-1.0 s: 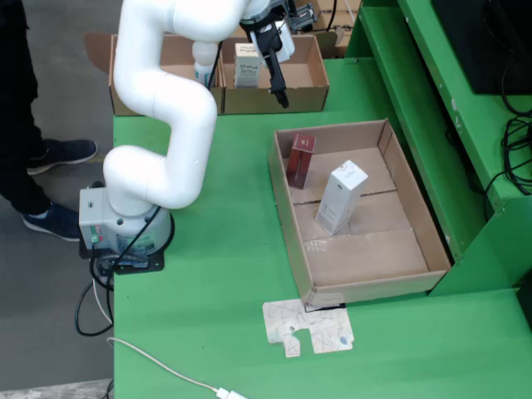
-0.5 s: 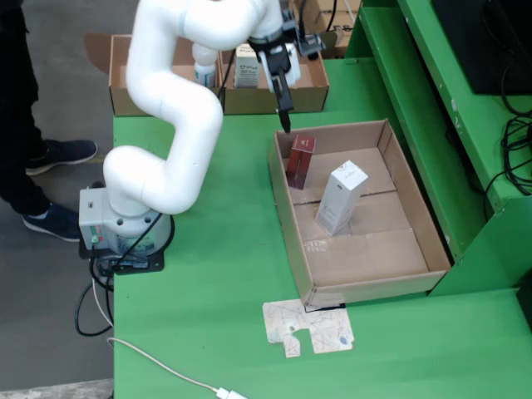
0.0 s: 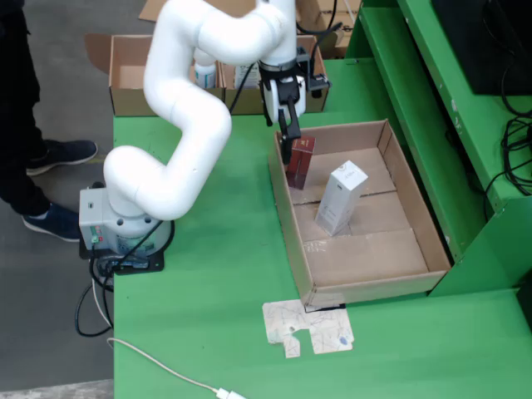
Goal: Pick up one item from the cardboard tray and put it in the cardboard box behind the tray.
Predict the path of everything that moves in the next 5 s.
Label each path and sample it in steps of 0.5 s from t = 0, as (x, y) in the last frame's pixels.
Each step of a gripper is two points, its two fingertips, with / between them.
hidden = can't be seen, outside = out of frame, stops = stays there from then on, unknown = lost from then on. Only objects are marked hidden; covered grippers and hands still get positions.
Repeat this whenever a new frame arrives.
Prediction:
black two-finger gripper: (286, 163)/(282, 119) (290, 163)/(285, 120) (300, 163)/(293, 120) (305, 183)/(299, 137) (306, 193)/(299, 147) (302, 199)/(297, 152) (314, 198)/(306, 151) (331, 208)/(323, 161) (343, 221)/(336, 173) (348, 221)/(341, 173) (348, 221)/(341, 173)

